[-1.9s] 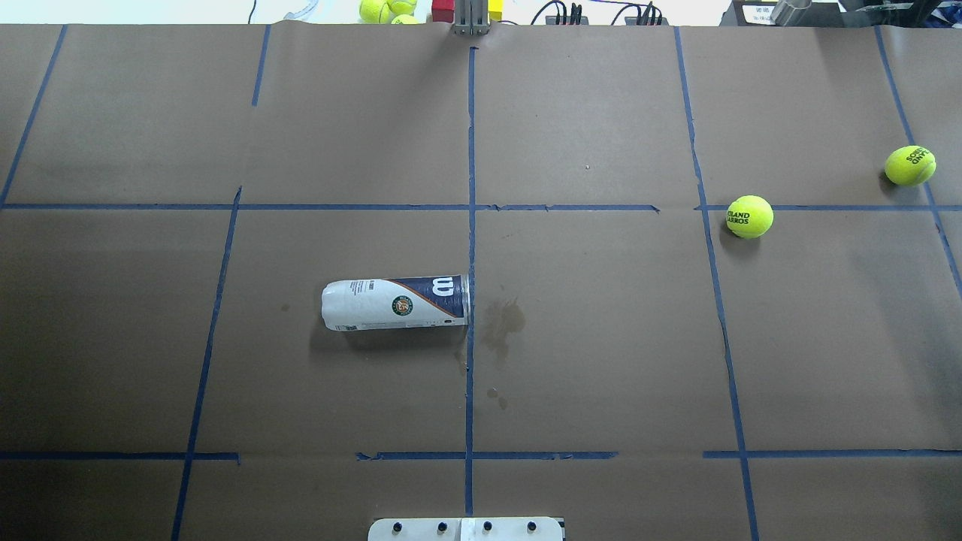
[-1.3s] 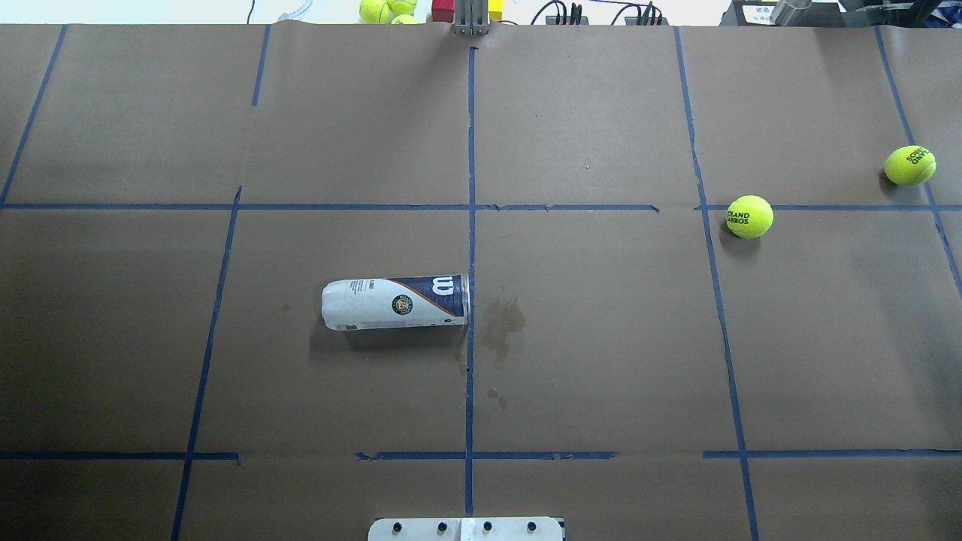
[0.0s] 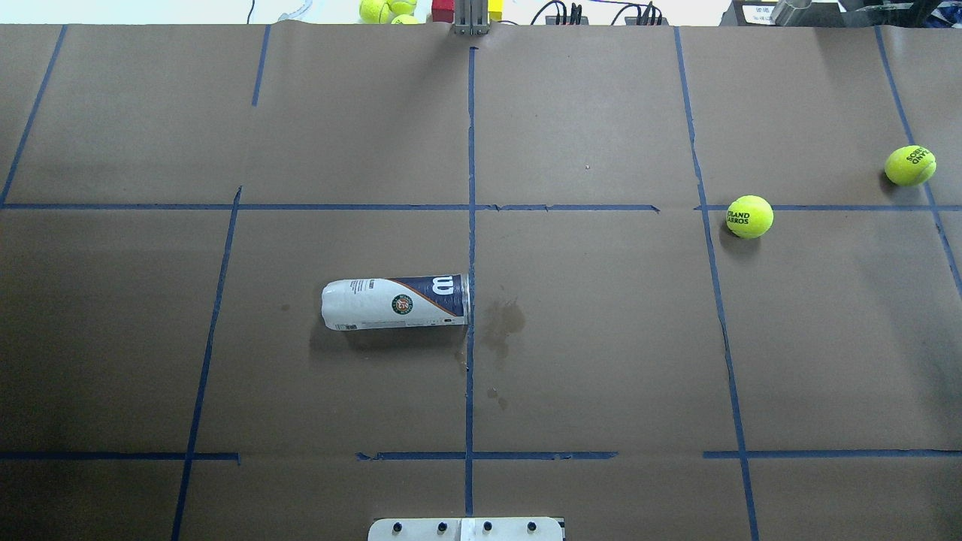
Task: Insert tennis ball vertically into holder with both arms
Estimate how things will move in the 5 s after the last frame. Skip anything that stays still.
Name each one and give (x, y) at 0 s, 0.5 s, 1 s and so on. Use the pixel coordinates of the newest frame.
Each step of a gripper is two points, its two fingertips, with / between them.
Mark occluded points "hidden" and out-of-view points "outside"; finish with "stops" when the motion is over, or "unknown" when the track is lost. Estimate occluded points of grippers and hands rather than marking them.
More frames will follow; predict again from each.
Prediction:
robot's left gripper: outside (8, 231)/(28, 267) (121, 217)/(130, 262) (254, 206)/(265, 262) (373, 239)/(387, 299) (432, 252)/(443, 314) (443, 252)/(446, 312) (451, 264)/(451, 322) (451, 271)/(454, 329) (455, 274)/(459, 331) (444, 273)/(447, 328)

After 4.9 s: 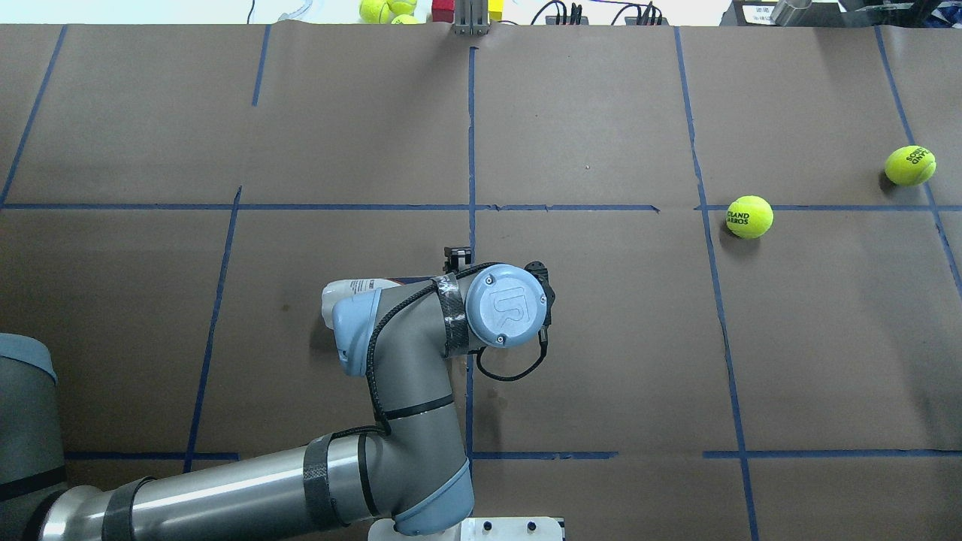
tennis ball can: (397, 302) (397, 302) (399, 300) (402, 297) (429, 286) (471, 271) (513, 255) (508, 265) (496, 275) (484, 281) (484, 281)
robot's left gripper: (447, 273)/(451, 329) (439, 273)/(442, 328) (439, 274)/(442, 327) (439, 278)/(442, 320) (469, 251)/(475, 296) (511, 225)/(528, 273) (521, 217)/(548, 264) (515, 227)/(541, 272) (493, 241)/(517, 282) (481, 248)/(505, 289) (482, 248)/(506, 289)
robot's right gripper: outside outside outside outside outside outside (882, 190)/(936, 195) (819, 180)/(877, 183) (783, 183)/(840, 184) (775, 193)/(833, 193) (756, 209)/(811, 208)

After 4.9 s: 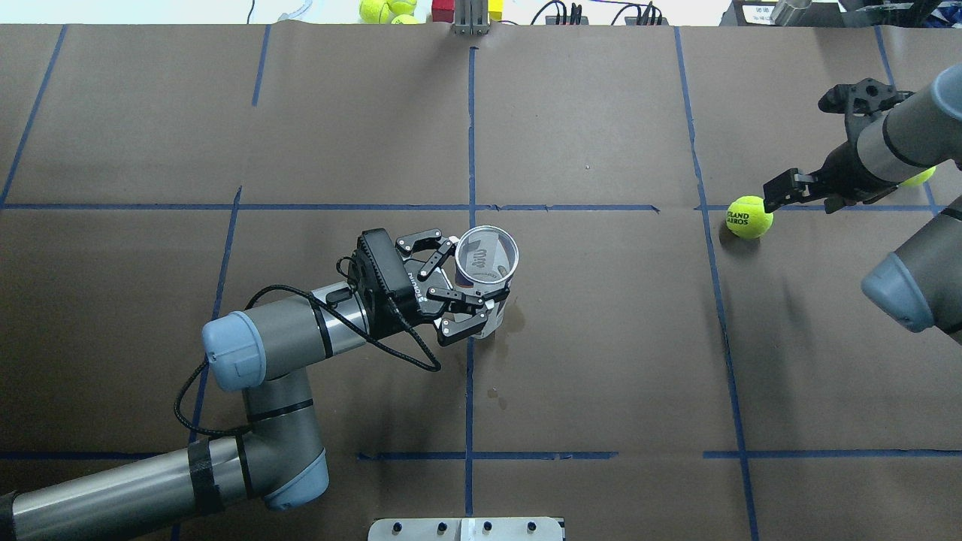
yellow tennis ball: (749, 216) (749, 216) (751, 216) (752, 213) (725, 178) (684, 156) (612, 172) (551, 200) (505, 235) (487, 254) (480, 250)
robot's left gripper: (482, 248)/(505, 289) (482, 247)/(506, 289) (482, 247)/(506, 288) (482, 247)/(506, 289) (487, 256)/(511, 298) (492, 262)/(516, 305) (489, 261)/(513, 304) (484, 256)/(508, 299) (479, 254)/(503, 297) stops
robot's right gripper: (765, 207)/(821, 207) (738, 215)/(791, 213) (727, 234)/(780, 229) (729, 226)/(765, 222) (713, 181)/(749, 178) (660, 168)/(698, 173) (581, 175)/(620, 188) (513, 209)/(557, 223) (474, 248)/(521, 260) (455, 271)/(502, 282) (451, 263)/(498, 273)

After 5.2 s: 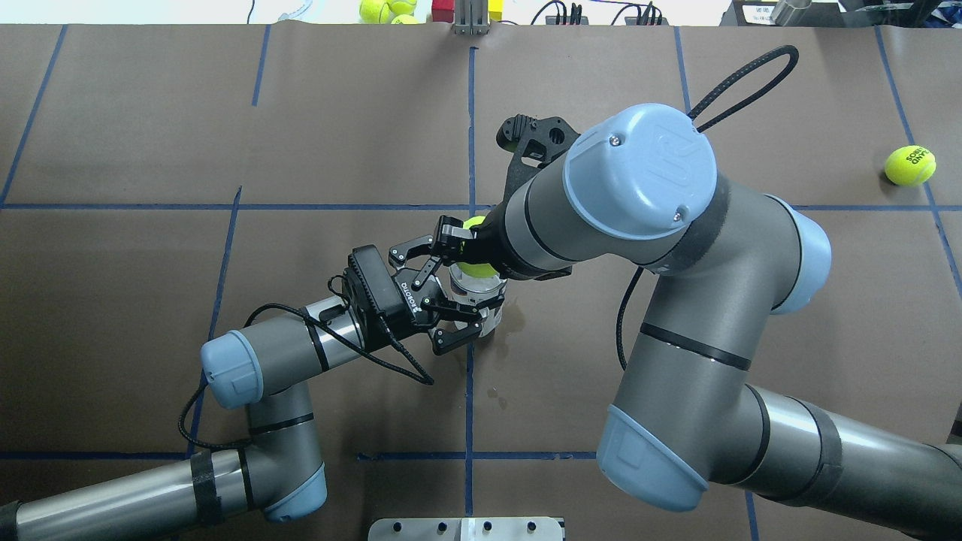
yellow tennis ball: (479, 246) (477, 293) (478, 305) stops
yellow tennis ball: (909, 165) (909, 165) hidden (909, 165) (909, 165) (909, 165) (909, 165) (909, 165) (909, 166) (901, 158) (851, 135)
robot's right gripper: (450, 260)/(497, 270) (440, 252)/(510, 268) (533, 200)/(598, 218) (695, 158)/(756, 164) (834, 154)/(893, 147) (877, 157)/(929, 146) (885, 163)/(938, 150) (883, 175)/(936, 160) (879, 181)/(931, 164) (883, 180)/(921, 167) (831, 137)/(871, 129)

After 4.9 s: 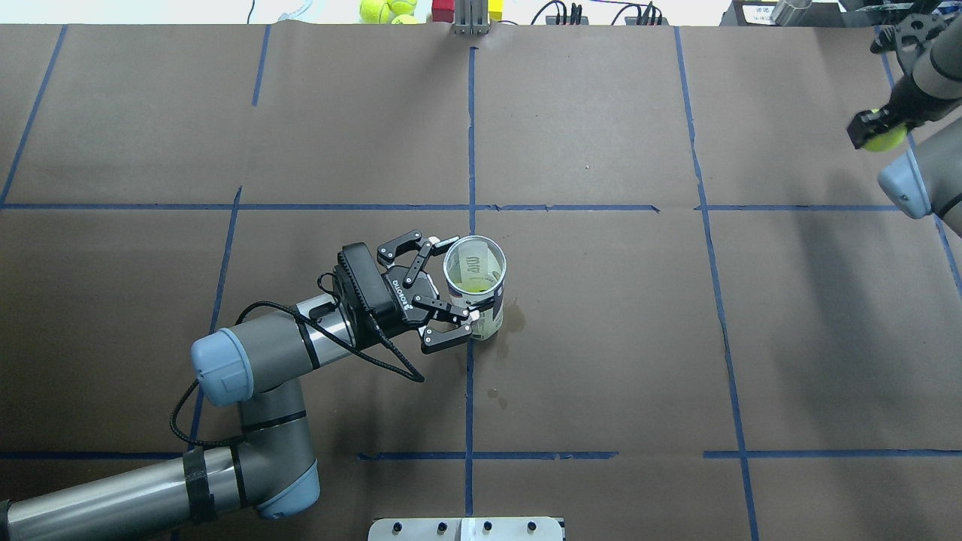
yellow tennis ball: (881, 132) (753, 144) (606, 196) (525, 226) (496, 246) (479, 257) (470, 254) (481, 290) stops
robot's left gripper: (461, 245)/(492, 300) (461, 248)/(492, 302) (463, 249)/(494, 304) (463, 250)/(494, 305) (459, 252)/(489, 308) (451, 255)/(480, 312) (452, 254)/(482, 312) (445, 256)/(474, 313) (412, 258)/(441, 318) (373, 212)/(406, 269) (316, 136)/(357, 183)
robot's right gripper: (852, 146)/(891, 136) (718, 153)/(764, 156) (571, 199)/(620, 216) (497, 227)/(547, 245) (464, 249)/(514, 265) (453, 258)/(502, 273) (439, 253)/(493, 270) (432, 249)/(501, 269) (469, 201)/(538, 227) (625, 142)/(692, 159) (788, 120)/(855, 119)

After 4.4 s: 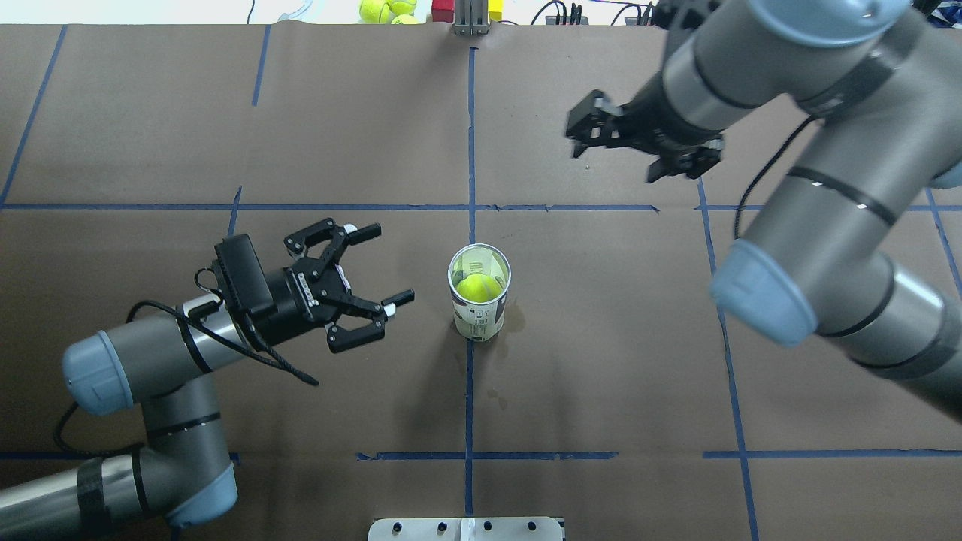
robot's left gripper: (383, 229)/(414, 288) (335, 154)/(374, 203) (233, 97)/(279, 139) (65, 82)/(123, 115) outside outside outside outside outside outside outside
robot's right gripper: (583, 152)/(650, 174) (752, 125)/(820, 128) (874, 98)/(941, 91) (930, 115)/outside (950, 181)/outside outside outside outside outside outside outside

